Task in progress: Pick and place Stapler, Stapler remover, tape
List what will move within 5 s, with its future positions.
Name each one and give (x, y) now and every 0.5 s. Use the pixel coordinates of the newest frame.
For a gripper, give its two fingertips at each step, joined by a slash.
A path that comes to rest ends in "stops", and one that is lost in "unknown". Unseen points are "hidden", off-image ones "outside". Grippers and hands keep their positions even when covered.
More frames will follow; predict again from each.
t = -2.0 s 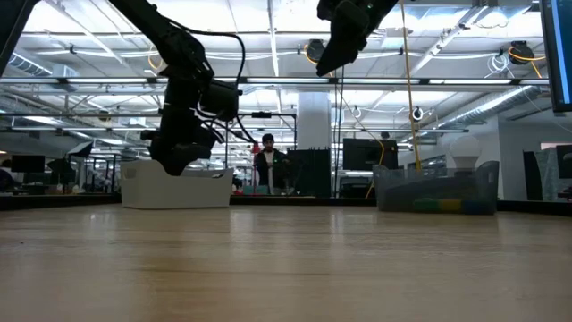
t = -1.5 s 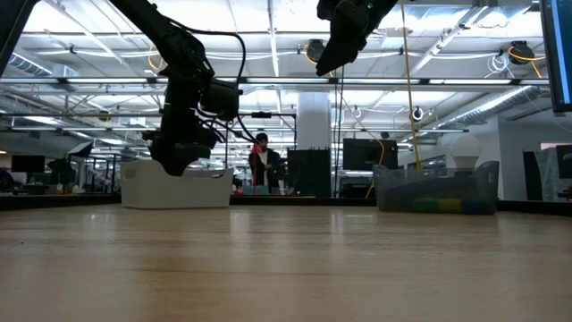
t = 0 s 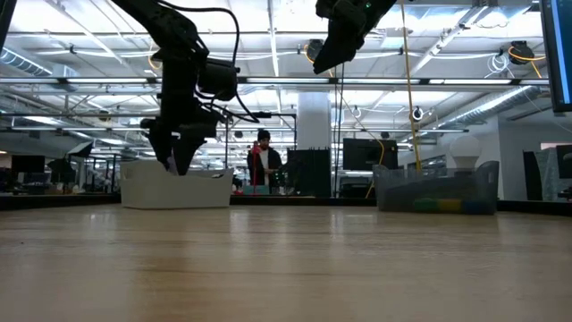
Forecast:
small purple staple remover: (173, 166) hidden (175, 163) (184, 139) (189, 105) (197, 102) (205, 99) (214, 92) (212, 94) (198, 113) (195, 124)
robot's left gripper: (163, 171)/(180, 177) (169, 173)/(172, 174) (162, 173)/(181, 177) (181, 148)/(202, 145) (187, 114)/(196, 108) (197, 111)/(206, 104) (204, 107)/(215, 99) (216, 100)/(226, 89) (216, 100)/(227, 89) (197, 109)/(210, 103) (175, 113)/(187, 115)
robot's right gripper: (314, 66)/(315, 72) (314, 66)/(315, 72) (314, 66)/(315, 72) (305, 56)/(304, 63) (275, 58)/(277, 62) (230, 76)/(231, 80) (218, 79)/(219, 82) (213, 79)/(215, 81) (207, 80)/(208, 81) (202, 106)/(202, 106) (200, 121)/(200, 121)

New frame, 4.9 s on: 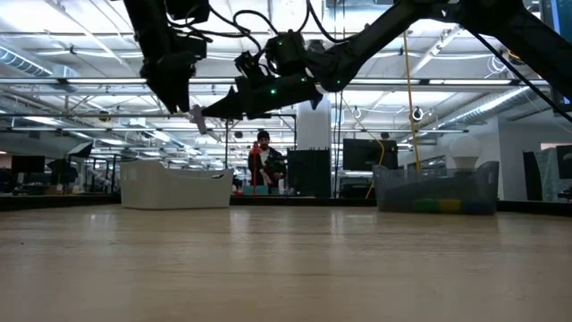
small purple staple remover: (198, 118) (185, 148) (178, 171) hidden hidden hidden hidden hidden hidden hidden hidden
robot's left gripper: (178, 113)/(190, 113) (165, 102)/(183, 106) (165, 95)/(183, 97) (166, 95)/(182, 98) (167, 94)/(184, 94) (167, 91)/(180, 71) (160, 122)/(175, 89) (173, 76)/(171, 40) (158, 95)/(144, 56) (151, 100)/(124, 63) (152, 101)/(127, 67)
robot's right gripper: (202, 111)/(202, 111) (188, 137)/(188, 137) (182, 164)/(182, 164) (179, 166)/(181, 167) (214, 90)/(216, 92) (320, 81)/(320, 82) (392, 76)/(392, 76) (414, 106)/(414, 107) (419, 130)/(420, 131) (424, 97)/(423, 98) (420, 109)/(420, 110)

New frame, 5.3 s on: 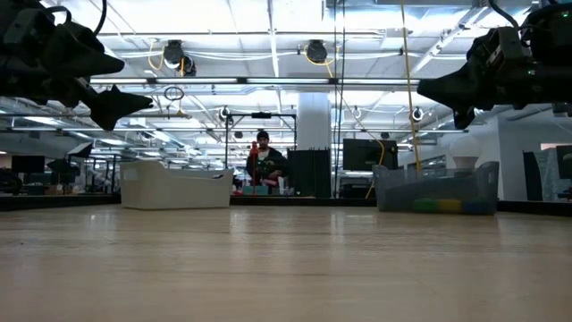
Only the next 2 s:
robot's right gripper: (420, 109)/(420, 110) (423, 95)/(422, 97) (426, 85)/(425, 86) stops

